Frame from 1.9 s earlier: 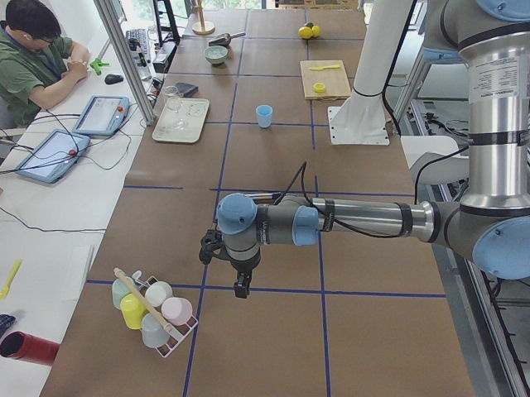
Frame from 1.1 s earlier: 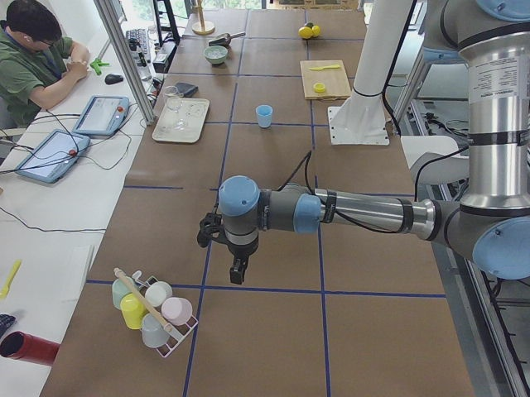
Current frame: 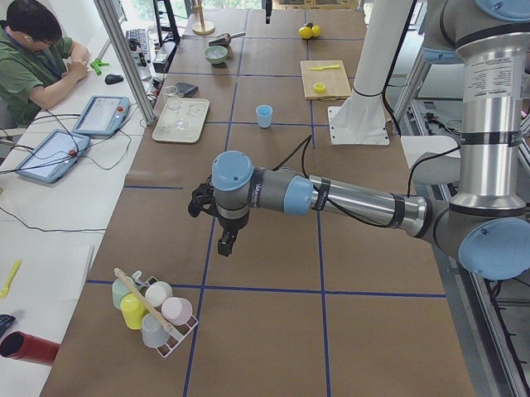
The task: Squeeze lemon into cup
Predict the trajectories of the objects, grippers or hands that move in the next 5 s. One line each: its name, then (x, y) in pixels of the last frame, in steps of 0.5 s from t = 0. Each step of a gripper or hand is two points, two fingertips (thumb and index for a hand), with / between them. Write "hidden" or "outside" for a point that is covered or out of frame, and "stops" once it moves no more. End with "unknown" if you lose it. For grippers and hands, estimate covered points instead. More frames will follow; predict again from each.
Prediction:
hand on the right: (73, 65)/(75, 72) (73, 65)/(75, 72) (73, 65)/(75, 72) (73, 65)/(75, 72) (73, 65)/(75, 72) (73, 65)/(75, 72) (73, 65)/(75, 72) (72, 68)/(73, 76) (70, 74)/(70, 81) stops
robot's right gripper: (268, 24)/(268, 20) (278, 37)/(279, 32) (287, 50)/(289, 45) (300, 72)/(301, 65) (306, 88)/(308, 79) (308, 90)/(310, 81) (311, 91)/(312, 82) (315, 94)/(315, 85) stops

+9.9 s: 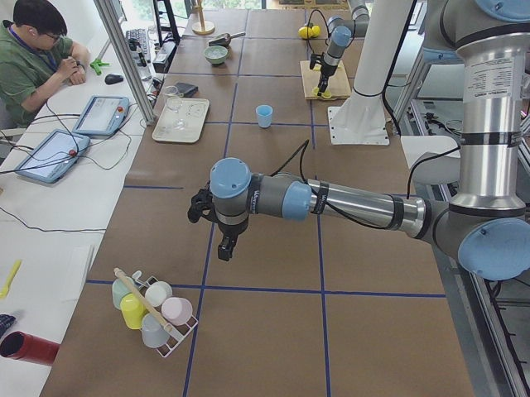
yellow lemon slice: (317, 92) (316, 92) (314, 93) (310, 89) (305, 83) (295, 86) (282, 93) (269, 99) (265, 102) stops
robot's right gripper: (319, 97)/(319, 89) (317, 95)/(317, 90) (314, 91)/(314, 90) (311, 87)/(311, 86) (306, 81)/(307, 80) (294, 83)/(294, 83) (275, 91)/(276, 90) (268, 98)/(269, 97) (265, 100)/(265, 99) stops

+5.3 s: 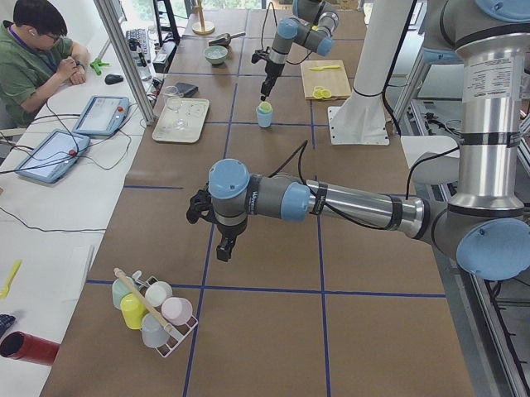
steel muddler with black tip: hidden hidden hidden (255, 197) (255, 197) (255, 197) (255, 197) (255, 197) (252, 191) (246, 180) (240, 169)
robot's left gripper: (228, 256)/(239, 229) (227, 256)/(239, 229) (226, 248)/(237, 222) (234, 218)/(243, 195) (250, 200)/(255, 179) (261, 198)/(262, 180) (255, 201)/(255, 185) (252, 204)/(252, 187) (251, 207)/(251, 193) (251, 202)/(251, 197) (241, 184)/(242, 179)
robot's right gripper: (263, 102)/(267, 97) (263, 102)/(266, 98) (264, 87)/(269, 79) (267, 58)/(269, 48) (262, 32)/(263, 23) (261, 18)/(262, 10) stops

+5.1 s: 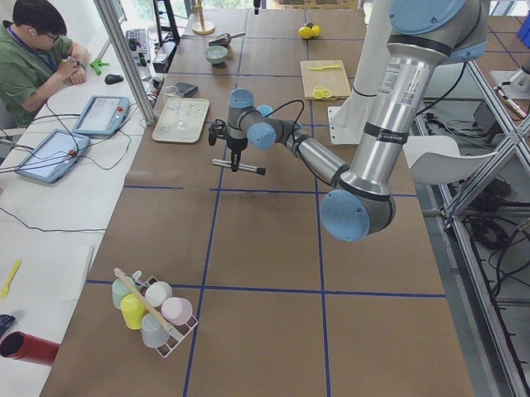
steel muddler with black tip: (238, 166) (241, 129) (245, 108) (250, 89) (254, 78) (256, 84) (258, 91) (259, 94) (260, 97) (259, 102) (260, 96)
robot's left gripper: (235, 172)/(236, 167) (233, 131)/(234, 127) (244, 97)/(245, 92) (244, 81)/(246, 75) (250, 79)/(251, 74) (251, 84)/(253, 80) (253, 91)/(255, 87) (256, 94)/(258, 90) (255, 96)/(257, 91) (255, 100)/(257, 96) (254, 104)/(256, 100)
robot's right gripper: (258, 16)/(259, 10) (259, 17)/(261, 10) (261, 15)/(263, 9) (267, 8)/(268, 2) (272, 1)/outside stops

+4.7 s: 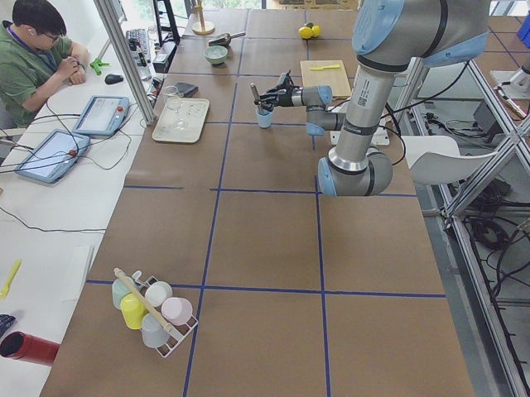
steel muddler with black tip: (259, 103) (260, 90) (261, 77) (265, 94) (270, 125) (273, 153) (267, 170) (261, 187) (258, 199) (256, 208) (255, 214)
robot's left gripper: (255, 103)/(256, 99) (255, 101)/(257, 97) (255, 77)/(258, 73) (255, 83)/(259, 79) (259, 121)/(263, 117) (272, 158)/(274, 152) (277, 186)/(278, 179) (264, 202)/(264, 196) (250, 201)/(250, 197) (250, 213)/(251, 209) (248, 217)/(250, 209)

